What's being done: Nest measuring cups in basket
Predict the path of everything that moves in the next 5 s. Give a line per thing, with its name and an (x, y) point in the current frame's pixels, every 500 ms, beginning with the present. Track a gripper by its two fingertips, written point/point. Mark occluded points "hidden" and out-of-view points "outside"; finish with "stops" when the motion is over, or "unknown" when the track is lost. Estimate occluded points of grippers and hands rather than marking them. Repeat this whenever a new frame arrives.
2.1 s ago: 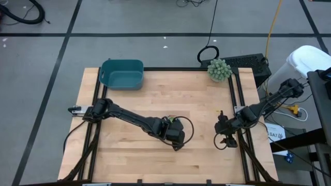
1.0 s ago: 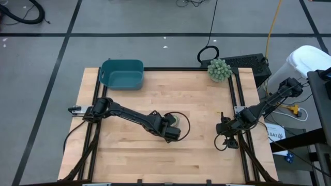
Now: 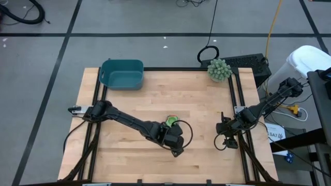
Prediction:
robot's left gripper: (177, 140)/(177, 140) (173, 139)/(173, 139) (168, 134)/(169, 134) (168, 132)/(168, 132) (161, 130)/(162, 132) (162, 124)/(166, 138) (157, 123)/(162, 136) (160, 123)/(166, 135) (159, 120)/(166, 132) stops

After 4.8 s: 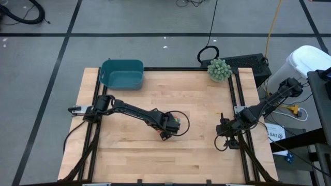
green measuring cup: (170, 123) (170, 123) (170, 123) (170, 122) hidden hidden hidden hidden hidden (142, 83) (132, 75)
gray measuring cup: (171, 122) (171, 122) (171, 122) (171, 122) hidden hidden hidden hidden hidden (143, 83) (133, 75)
coral measuring cup: (171, 123) (171, 123) (171, 123) (171, 123) hidden hidden hidden hidden hidden (143, 84) (134, 76)
blue measuring cup: (171, 124) (171, 124) (171, 124) (171, 124) hidden hidden hidden hidden hidden (144, 85) (135, 77)
robot's left gripper: (158, 118)/(164, 130) (159, 121)/(163, 130) (160, 125)/(162, 129) (158, 123)/(163, 131) (159, 126)/(162, 131) (159, 127)/(162, 132) (159, 127)/(161, 131) (160, 118)/(161, 123) (146, 97)/(148, 101) (130, 91)/(133, 95) (125, 83)/(127, 88)

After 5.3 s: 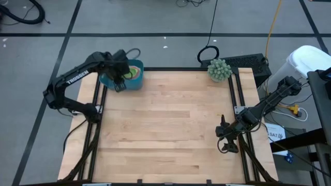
green measuring cup: (129, 74) (125, 73) (122, 72) (123, 72) (125, 70) (126, 71) (127, 73) (126, 74) stops
gray measuring cup: (130, 74) (127, 73) (124, 72) (125, 72) (127, 70) (128, 71) (128, 73) stops
coral measuring cup: (131, 74) (128, 73) (125, 73) (126, 73) (128, 71) (129, 71) (129, 74) (129, 75) stops
blue measuring cup: (132, 76) (129, 75) (126, 74) (127, 74) (129, 73) (130, 73) (130, 76) (129, 77) stops
robot's left gripper: (120, 79)/(122, 83) (115, 75)/(117, 79) (115, 77)/(116, 81) (115, 76)/(116, 80) (120, 74)/(121, 78) (118, 76)/(120, 79) (119, 78)/(121, 81) (119, 79)/(120, 82) stops

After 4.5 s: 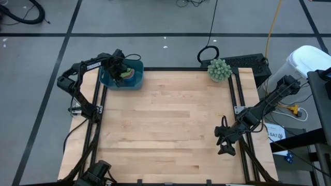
robot's left gripper: (117, 79)/(120, 83) (117, 78)/(120, 84) (116, 76)/(120, 82) (114, 71)/(119, 78) (121, 69)/(124, 73) (133, 91)/(133, 91) (138, 106)/(138, 106) (138, 104)/(138, 104) (139, 105)/(139, 105) stops
robot's right gripper: (218, 154)/(217, 146) (218, 154)/(217, 146) (218, 153)/(216, 145) (217, 153)/(215, 144) (216, 152)/(214, 143) (208, 144)/(206, 134) (204, 106)/(205, 104) (202, 97)/(202, 97) (203, 101)/(203, 101) (202, 104)/(202, 104) (200, 105)/(200, 105)

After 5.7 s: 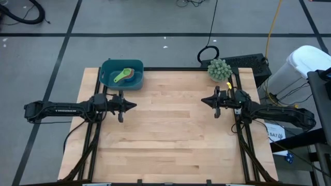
robot's left gripper: (137, 106)/(137, 106) (137, 105)/(137, 106) (136, 101)/(136, 101) (135, 97)/(135, 98) (138, 102)/(138, 102) (134, 100)/(134, 101) (133, 101)/(133, 103) (133, 104)/(134, 105) (135, 107)/(135, 108) stops
robot's right gripper: (202, 100)/(202, 100) (202, 99)/(202, 99) (207, 95)/(207, 95) (212, 95)/(212, 95) (205, 96)/(205, 96) (211, 98)/(211, 98) (212, 100)/(212, 100) (210, 103)/(210, 103) (207, 106)/(207, 106) stops

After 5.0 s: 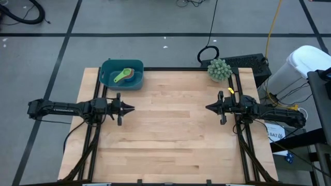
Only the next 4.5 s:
robot's left gripper: (135, 108)/(135, 110) (133, 106)/(133, 108) (129, 103)/(129, 105) stops

